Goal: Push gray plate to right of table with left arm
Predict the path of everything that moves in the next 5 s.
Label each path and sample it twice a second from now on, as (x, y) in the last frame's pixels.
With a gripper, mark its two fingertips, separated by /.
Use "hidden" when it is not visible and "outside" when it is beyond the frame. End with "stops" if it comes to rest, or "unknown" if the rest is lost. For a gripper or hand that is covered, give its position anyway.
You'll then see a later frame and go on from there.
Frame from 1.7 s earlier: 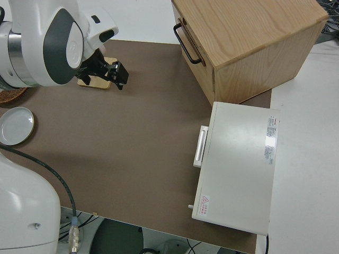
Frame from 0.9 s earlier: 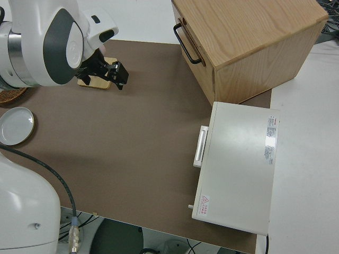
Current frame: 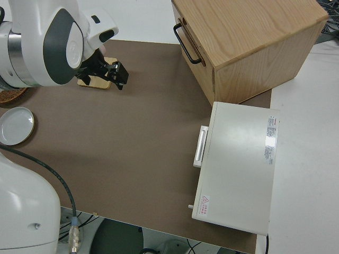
gray plate: (16, 126) (16, 126) (16, 126) (16, 126) (16, 126) (16, 126) (16, 126) (15, 126) (17, 127) (27, 127) (38, 129)
left gripper: outside outside outside outside outside outside (2, 127)/(1, 129) (2, 127)/(1, 129) (4, 127)/(2, 130) (13, 129)/(12, 131) (24, 131)/(23, 133)

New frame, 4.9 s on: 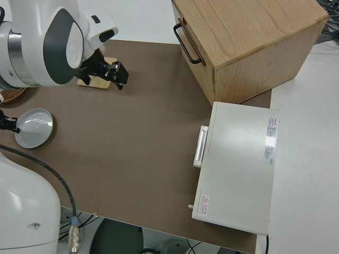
gray plate: (34, 128) (50, 131) (65, 134) (77, 137) (89, 139) (100, 140) (111, 142) (115, 143) stops
left gripper: (20, 130)/(19, 132) (35, 134)/(34, 137) (49, 138)/(48, 140) (61, 141)/(60, 144) (73, 143)/(72, 146) (84, 146)/(83, 148) (95, 148)/(93, 150) (97, 144)/(89, 148) (96, 139)/(80, 144) (71, 126)/(53, 131) (42, 112)/(23, 116)

